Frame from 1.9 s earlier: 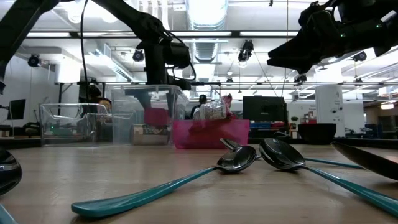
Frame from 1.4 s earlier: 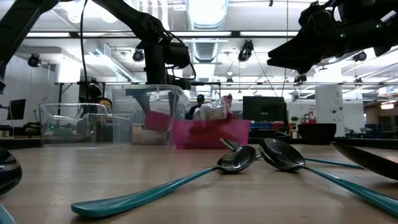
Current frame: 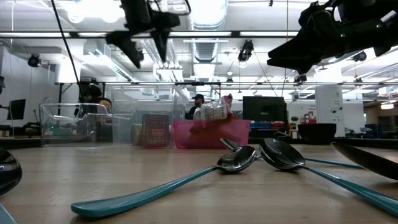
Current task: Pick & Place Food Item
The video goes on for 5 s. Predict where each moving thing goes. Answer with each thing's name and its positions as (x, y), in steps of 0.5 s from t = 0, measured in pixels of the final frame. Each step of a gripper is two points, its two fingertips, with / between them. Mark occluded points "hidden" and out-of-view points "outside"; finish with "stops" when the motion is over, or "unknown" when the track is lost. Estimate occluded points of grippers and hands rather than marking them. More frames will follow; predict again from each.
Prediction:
robot's left gripper: (139, 68)/(162, 63) (76, 45)/(112, 43) outside/(3, 54) outside outside outside outside outside/(1, 145) outside outside outside

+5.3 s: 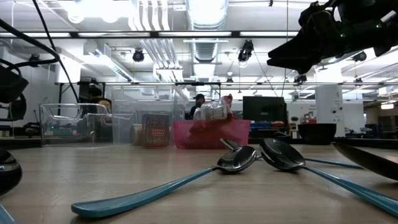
spice jar with yellow lid: hidden hidden hidden hidden (97, 96) (149, 72) (160, 74) (155, 94) (151, 108) (157, 108) (166, 121)
robot's left gripper: outside outside outside (9, 146)/(26, 143) (112, 105)/(130, 97) (163, 68)/(178, 57) (161, 68)/(174, 61) (156, 92)/(169, 86) (150, 112)/(164, 106) (157, 110)/(171, 105) (156, 110)/(174, 103)

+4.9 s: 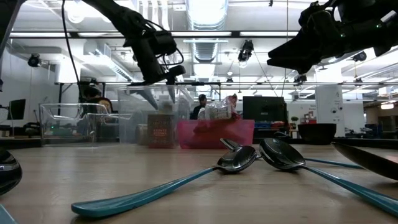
robot's left gripper: (157, 110)/(173, 104) (156, 108)/(176, 101) (161, 82)/(180, 73) (130, 67)/(153, 58) (48, 66)/(86, 51) outside outside outside outside outside outside

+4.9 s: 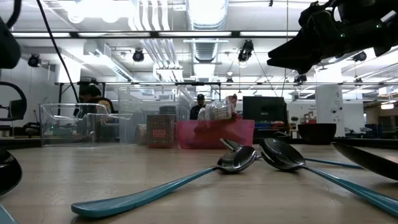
orange spice jar with black lid: hidden hidden hidden hidden hidden hidden hidden hidden (39, 62) (69, 59) (119, 53)
robot's left gripper: outside outside outside outside outside outside outside outside (1, 90)/(41, 74) (117, 60)/(129, 44) (126, 44)/(137, 33)

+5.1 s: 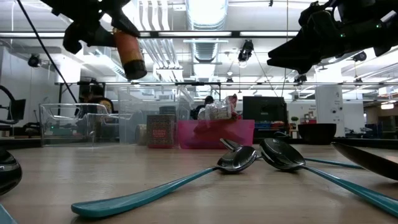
orange spice jar with black lid: (129, 52) (146, 56) (151, 73) (156, 90) (157, 103) (154, 109) (151, 114) (150, 123) hidden hidden hidden
robot's left gripper: (128, 44)/(139, 35) (146, 46)/(156, 42) (154, 70)/(162, 65) (162, 83)/(171, 79) (160, 106)/(170, 105) (154, 113)/(164, 113) (154, 113)/(164, 113) (152, 114)/(167, 114) (152, 109)/(167, 109) (159, 72)/(174, 70) (127, 45)/(147, 41)

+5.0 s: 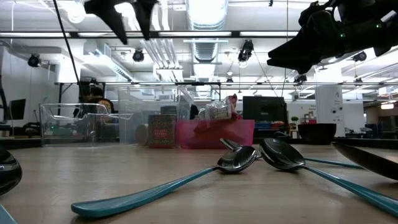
green spice tin: hidden hidden hidden hidden hidden hidden hidden (99, 144) (116, 144) (120, 144) (120, 144)
robot's left gripper: (127, 45)/(147, 41) (50, 30)/(86, 26) outside outside outside outside outside/(18, 143) (95, 138)/(119, 135) (133, 135)/(151, 130) (130, 126)/(148, 121) (119, 119)/(140, 116)

